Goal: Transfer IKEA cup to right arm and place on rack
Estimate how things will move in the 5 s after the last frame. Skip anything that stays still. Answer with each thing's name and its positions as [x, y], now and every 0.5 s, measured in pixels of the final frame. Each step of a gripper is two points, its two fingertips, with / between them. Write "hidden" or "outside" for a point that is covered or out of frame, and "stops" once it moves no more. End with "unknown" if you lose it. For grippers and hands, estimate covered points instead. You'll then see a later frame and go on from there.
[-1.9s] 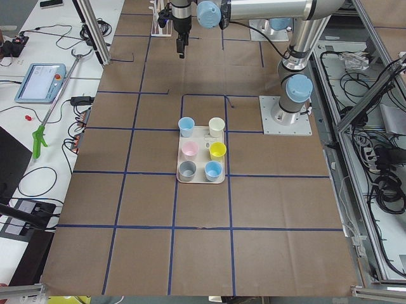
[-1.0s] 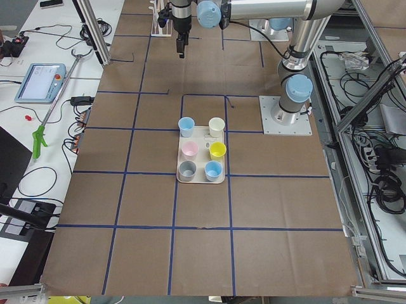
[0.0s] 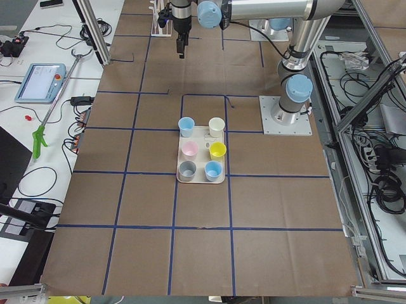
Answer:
robot's left gripper: [182, 59]/[186, 47] [182, 59]/[186, 47] [183, 70]/[187, 57] [183, 96]/[188, 82] [188, 117]/[192, 102] [187, 120]/[189, 105] [185, 127]/[187, 112] [188, 128]/[190, 114] [189, 127]/[191, 115] [189, 121]/[189, 120] [188, 114]/[188, 114]

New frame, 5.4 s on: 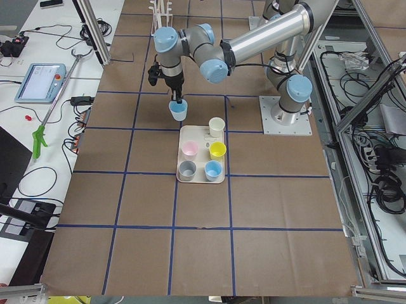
light blue cup: [178, 110] [157, 94] [149, 77] [147, 60] [157, 46] [167, 32] [170, 31] stops
robot's left gripper: [179, 102]/[179, 102] [160, 87]/[160, 87] [148, 69]/[148, 69] [152, 57]/[153, 57] [167, 39]/[167, 39] [174, 28]/[174, 27] [178, 28]/[178, 27] stops
robot's right gripper: [201, 2]/outside [182, 3]/outside [175, 0]/[179, 3] [175, 3]/[182, 11] [178, 2]/[186, 14] [176, 1]/[185, 15] [176, 11]/[185, 24] [175, 13]/[184, 26] [170, 20]/[180, 32] [166, 21]/[177, 33] [166, 25]/[177, 37]

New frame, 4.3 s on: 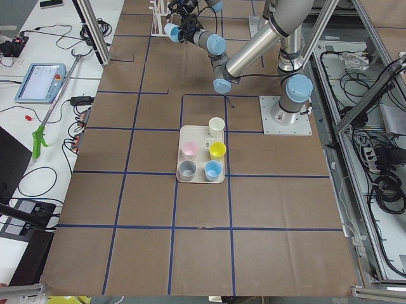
light blue cup: [173, 32] [173, 32] [173, 32] [173, 32] [173, 32] [173, 31] [172, 31] [167, 23] [161, 16] [155, 8] [152, 4]
robot's left gripper: [179, 29]/[180, 28] [179, 29]/[180, 28] [179, 29]/[180, 28] [179, 29]/[180, 28] [179, 28]/[180, 28] [178, 30]/[180, 27] [174, 35]/[185, 23] [169, 46]/[179, 32] [162, 52]/[171, 37] [153, 49]/[158, 33] [168, 52]/[170, 37]
robot's right gripper: [168, 20]/[178, 32] [166, 23]/[176, 35] [167, 26]/[177, 38] [168, 27]/[178, 39] [167, 29]/[175, 37] [167, 28]/[175, 37] [167, 28]/[175, 36] [163, 23]/[170, 32] [158, 13]/[162, 21] [153, 6]/[154, 7] outside

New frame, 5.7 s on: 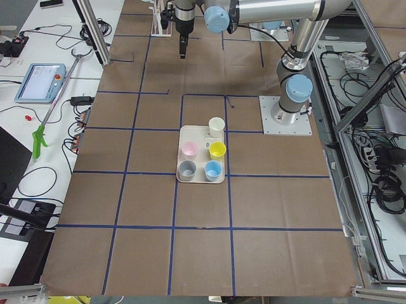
light blue cup: [147, 0] [146, 1] [147, 2] [148, 3] [150, 5] [151, 11] stops
cream cup: [216, 127] [216, 127] [216, 127] [216, 127] [216, 127] [216, 127] [216, 127] [216, 127] [216, 127] [216, 130] [207, 121]
robot's left gripper: [183, 59]/[185, 45] [190, 58]/[191, 44] [200, 62]/[201, 49] [205, 85]/[206, 70] [212, 110]/[213, 94] [217, 116]/[215, 100] [217, 122]/[215, 108] [217, 127]/[216, 112] [218, 128]/[217, 116] [217, 125]/[216, 123] [211, 120]/[211, 120]
robot's right gripper: outside outside [145, 1]/outside [147, 3]/outside [148, 5]/[148, 0] [149, 4]/outside outside outside outside outside outside/[158, 10]

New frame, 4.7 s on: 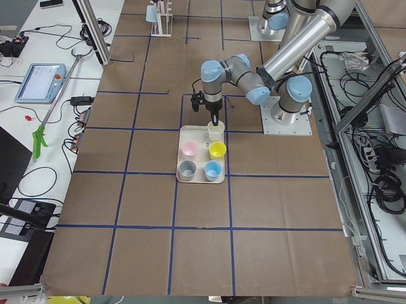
cream cup: [216, 130] [202, 115] [171, 98] [146, 78] [131, 53] [141, 49] [151, 44] [157, 41] [161, 37] stops
robot's left gripper: [216, 125]/[216, 125] [203, 111]/[203, 110] [176, 94]/[176, 93] [144, 71]/[144, 71] [137, 50]/[138, 50] [149, 46]/[149, 46] [159, 41]/[159, 41] [163, 37]/[164, 37] [167, 34]/[167, 34] stops
robot's right gripper: outside/[154, 2] [156, 3]/[163, 17] [160, 10]/[167, 23] [160, 10]/[167, 23] [160, 10]/[167, 23] [162, 13]/[169, 26] [163, 14]/[171, 27] [164, 11]/[171, 25] [164, 11]/[170, 25] [165, 18]/[172, 31] [166, 27]/[173, 39]

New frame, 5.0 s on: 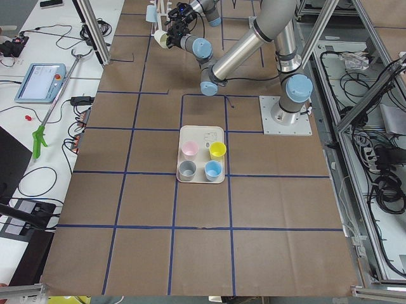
robot's right gripper: [166, 26]/[173, 39] [163, 26]/[171, 39] [162, 27]/[170, 40] [160, 27]/[169, 40] [158, 28]/[167, 41] [158, 31]/[167, 44] [157, 32]/[166, 45] [157, 33]/[166, 45] [157, 32]/[165, 43] stops

